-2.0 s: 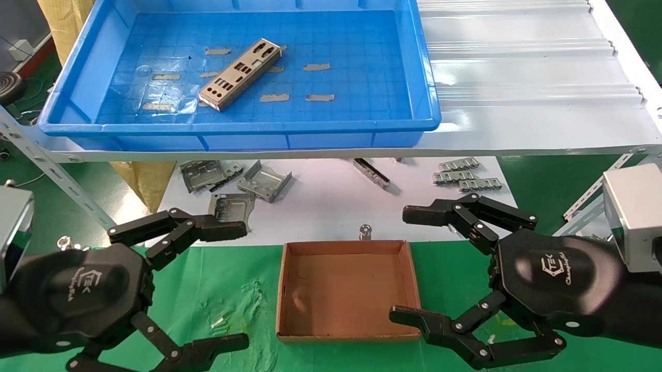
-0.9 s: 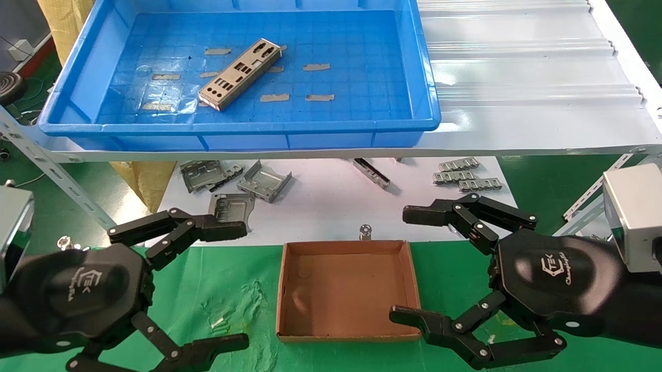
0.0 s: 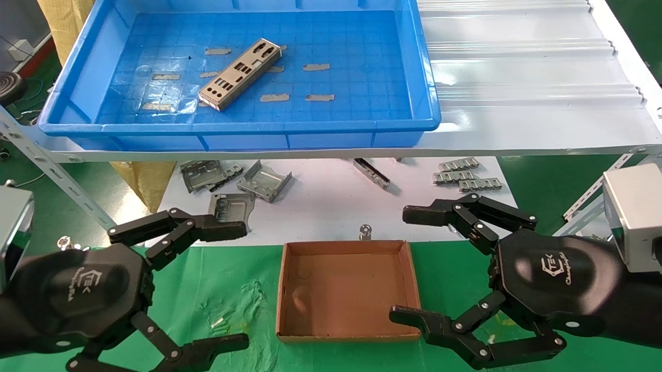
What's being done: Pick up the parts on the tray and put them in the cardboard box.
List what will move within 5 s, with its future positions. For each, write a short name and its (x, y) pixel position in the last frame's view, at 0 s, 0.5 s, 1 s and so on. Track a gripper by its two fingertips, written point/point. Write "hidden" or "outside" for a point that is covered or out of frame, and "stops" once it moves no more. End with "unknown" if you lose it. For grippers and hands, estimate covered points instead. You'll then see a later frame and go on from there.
robot's left gripper: (240, 331)/(239, 241) (240, 331)/(239, 241) (240, 331)/(239, 241) (240, 331)/(239, 241) (240, 331)/(239, 241) (240, 331)/(239, 241) (241, 320)/(239, 232) (261, 172)/(244, 113) (277, 65)/(248, 32) (274, 62)/(243, 35) (273, 63)/(243, 37)
robot's right gripper: (397, 315)/(403, 214) (397, 315)/(403, 214) (397, 315)/(403, 214) (396, 314)/(403, 214) (392, 307)/(398, 218) (383, 286)/(388, 232) (379, 265)/(381, 249) (379, 259)/(380, 254) (379, 259)/(380, 254) (379, 259)/(380, 254) (379, 266)/(381, 248)

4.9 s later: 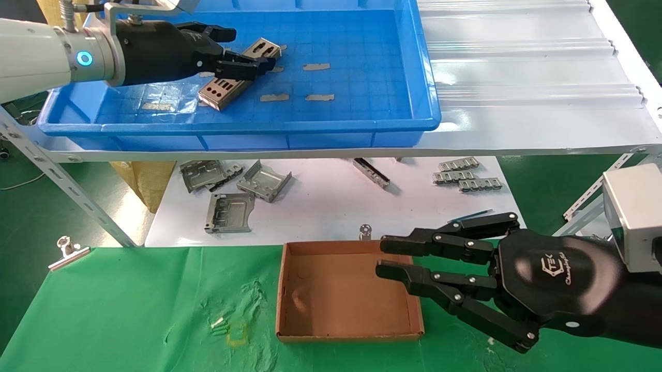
perforated metal I/O shield: (240, 72) (240, 72) (240, 69) (246, 63) (288, 112) (326, 194) (343, 278) (339, 284) (342, 276) stops
robot's left gripper: (273, 62)/(242, 36) (271, 64)/(247, 43) (266, 60)/(253, 48) (264, 25)/(253, 14) (308, 48)/(300, 32) (345, 204)/(343, 182) (364, 279)/(365, 261) (363, 290)/(364, 273) (367, 287)/(368, 264) (390, 293)/(384, 247) (379, 289)/(370, 233)
robot's right gripper: (379, 263)/(381, 251) (382, 282)/(386, 234) (391, 305)/(397, 219) (397, 314)/(403, 214) stops

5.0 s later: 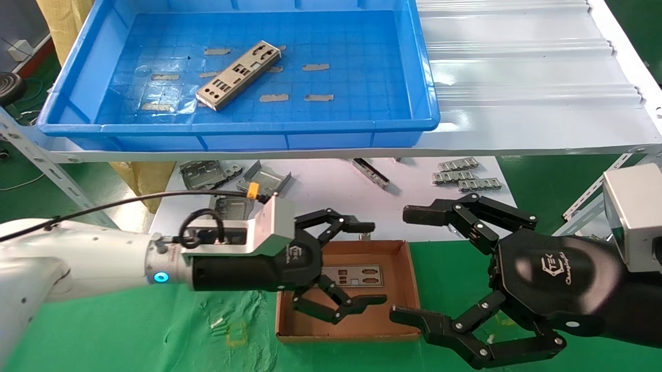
robot's left gripper: (379, 289)/(370, 233) (346, 273)/(335, 216) (306, 270)/(295, 208) (266, 291)/(259, 217) (238, 336)/(238, 244) stops

